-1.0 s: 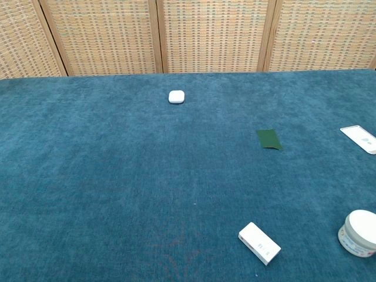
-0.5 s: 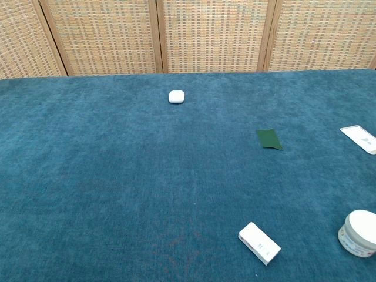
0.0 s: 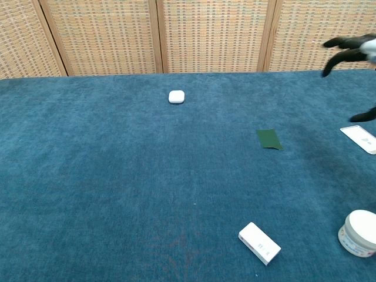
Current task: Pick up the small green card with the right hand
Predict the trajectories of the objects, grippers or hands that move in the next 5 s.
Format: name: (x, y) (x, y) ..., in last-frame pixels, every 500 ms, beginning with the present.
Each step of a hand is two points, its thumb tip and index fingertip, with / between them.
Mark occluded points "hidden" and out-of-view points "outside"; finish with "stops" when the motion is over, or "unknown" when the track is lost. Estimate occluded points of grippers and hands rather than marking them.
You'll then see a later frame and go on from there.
small green card: (269, 139) (269, 139) (269, 139) (269, 139) (270, 138) (270, 138) (270, 138) (269, 137) (269, 137) (269, 137) (269, 99)
right robot hand: (351, 120)/(324, 75) (286, 141)/(267, 112) (269, 147)/(253, 123) (271, 147)/(257, 124) (272, 135)/(260, 111) (271, 136)/(259, 112) (273, 152)/(261, 130) (273, 146)/(267, 132) (274, 144)/(274, 137) (274, 144)/(275, 139) (278, 93)/(279, 90)

